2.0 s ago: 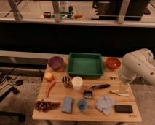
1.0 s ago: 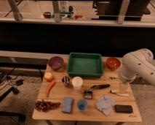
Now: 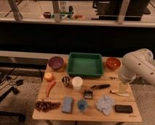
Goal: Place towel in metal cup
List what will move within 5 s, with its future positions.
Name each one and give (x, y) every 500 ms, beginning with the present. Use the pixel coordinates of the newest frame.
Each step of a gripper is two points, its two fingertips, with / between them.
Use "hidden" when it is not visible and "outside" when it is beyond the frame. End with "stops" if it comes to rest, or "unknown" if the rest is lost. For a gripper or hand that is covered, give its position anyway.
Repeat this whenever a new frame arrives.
robot's right gripper: (121, 91)/(117, 74) (121, 92)/(117, 74) (116, 95)/(112, 77) (115, 98)/(110, 80) (115, 98)/(110, 80) (115, 103)/(110, 85) (112, 106)/(108, 87) (109, 110)/(104, 91) (108, 112)/(102, 94) (109, 112)/(102, 95) (109, 113)/(102, 96)

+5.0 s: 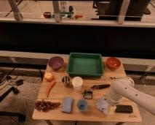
light blue towel: (105, 106) (106, 109) (105, 109) (105, 107) (104, 102) (90, 98) (78, 96) (68, 96) (69, 97) (65, 93) (57, 88)
robot's right gripper: (109, 113)/(102, 96) (108, 112)/(103, 100) (106, 110)/(103, 104) (105, 105)/(105, 103) (105, 98)/(104, 97) (92, 95)/(92, 94) (78, 93)/(78, 92) (70, 92)/(69, 91) (70, 93)/(69, 92) (66, 90)/(65, 89) (57, 85)/(56, 85)

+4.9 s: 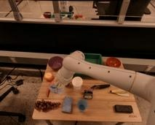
light blue towel: (57, 89) (57, 86) (58, 83) (59, 81) (62, 81) (64, 81) (64, 81) (63, 81) (63, 81) (65, 83) (64, 86)
robot's right gripper: (57, 86)/(57, 85) (58, 84)/(57, 83) (57, 80)/(56, 80) (59, 78)/(58, 78) (62, 79)/(61, 79) (64, 78)/(63, 77) (64, 79)/(63, 78) (63, 80)/(60, 78) (67, 83)/(57, 76) (68, 83)/(56, 75) (68, 83)/(56, 75)

